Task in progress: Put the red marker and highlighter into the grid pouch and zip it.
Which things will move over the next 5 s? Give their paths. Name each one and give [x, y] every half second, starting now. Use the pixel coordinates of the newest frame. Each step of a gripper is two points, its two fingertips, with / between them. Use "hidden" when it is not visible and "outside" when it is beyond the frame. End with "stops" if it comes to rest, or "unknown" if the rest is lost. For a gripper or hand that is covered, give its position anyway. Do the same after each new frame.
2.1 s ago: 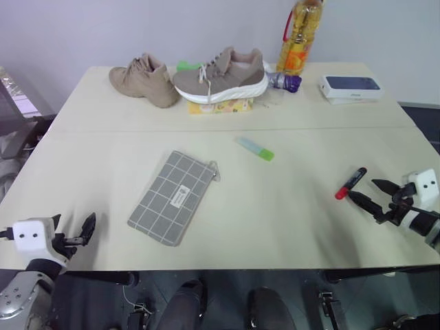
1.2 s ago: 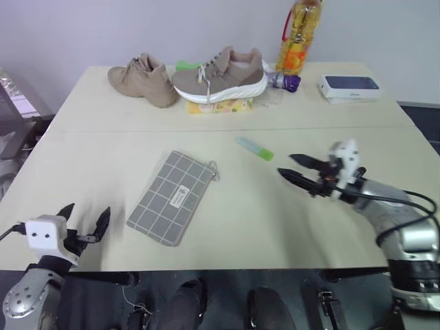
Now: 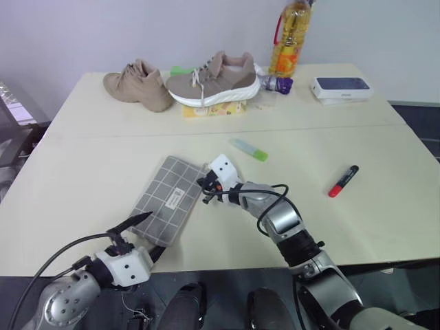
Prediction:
grey grid pouch: [168, 200] [164, 195] [169, 189] [178, 184] [188, 179] [194, 172] [191, 168] [188, 166] [185, 169] [196, 158] [208, 151]
green highlighter: [247, 150] [247, 150] [247, 150] [247, 150] [247, 150] [247, 150] [247, 150] [248, 149] [250, 147] [257, 146] [256, 148]
left gripper: [153, 212]/[167, 244] [164, 208]/[162, 217] [165, 201]/[164, 210] [170, 194]/[170, 203] [178, 189]/[179, 197] [186, 181]/[187, 189] [185, 177]/[187, 184] [184, 174]/[187, 181] [179, 178]/[182, 184] [184, 171]/[187, 176] [193, 166]/[196, 172]
right gripper: [197, 181]/[200, 179] [196, 182]/[199, 180] [207, 177]/[217, 166] [217, 169]/[228, 156] [216, 169]/[219, 167] [213, 179]/[217, 173] [219, 179]/[226, 163] [228, 176]/[237, 154] [247, 157]/[254, 148] [259, 156]/[267, 147] [261, 160]/[269, 149]

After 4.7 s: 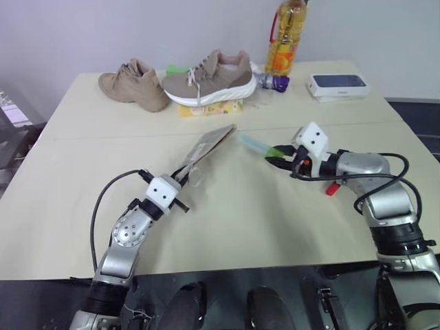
grey grid pouch: [203, 151] [212, 151] [214, 166] [221, 182] [228, 182] [237, 171] [243, 169] [238, 161] [240, 160] [244, 164] [247, 169]
green highlighter: [261, 146] [254, 150] [250, 164] [244, 183] hidden hidden hidden hidden hidden hidden hidden
black marker with red cap: [342, 180] [342, 180] [342, 180] [342, 180] [344, 181] [347, 182] [348, 184] [301, 169] [287, 166] [282, 168] [276, 171]
left gripper: [188, 165]/[191, 171] [196, 167]/[199, 173] [204, 182]/[205, 189] [213, 196]/[211, 202] [220, 194]/[218, 199] [226, 180]/[224, 185] [230, 179]/[228, 183] [220, 169]/[221, 175] [222, 171]/[223, 176] [225, 174]/[226, 179] [228, 177]/[228, 182]
right gripper: [265, 158]/[272, 147] [258, 162]/[266, 151] [255, 173]/[261, 161] [250, 193]/[254, 174] [278, 192]/[284, 180] [330, 179]/[338, 182] [342, 182]/[350, 184] [300, 172]/[303, 167] [287, 170]/[289, 163] [279, 172]/[281, 165] [271, 173]/[271, 168]

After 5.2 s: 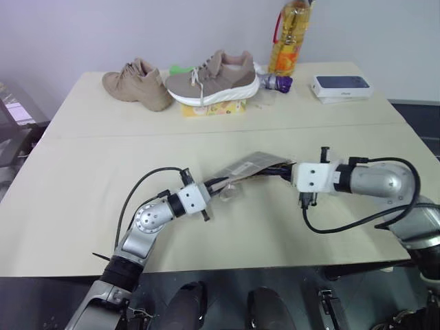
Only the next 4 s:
grey grid pouch: [248, 171] [247, 175] [249, 150] [242, 122] [241, 126] [241, 128] [240, 148] [230, 161] [224, 169]
black marker with red cap: [274, 172] [267, 175] [268, 146] [257, 107] [256, 111] [256, 113] hidden hidden hidden
left gripper: [229, 177]/[229, 183] [236, 181]/[235, 188] [226, 158]/[229, 164] [219, 141]/[224, 146] [217, 142]/[223, 147] [219, 143]/[224, 147] [215, 157]/[219, 162] [187, 166]/[200, 180] [170, 172]/[189, 190]
right gripper: [267, 173]/[267, 168] [247, 182]/[251, 170] [272, 164]/[286, 130] [240, 179]/[256, 155] [228, 164]/[248, 145] [237, 147]/[241, 144] [298, 115]/[300, 113] [293, 149]/[308, 137] [291, 168]/[312, 152]

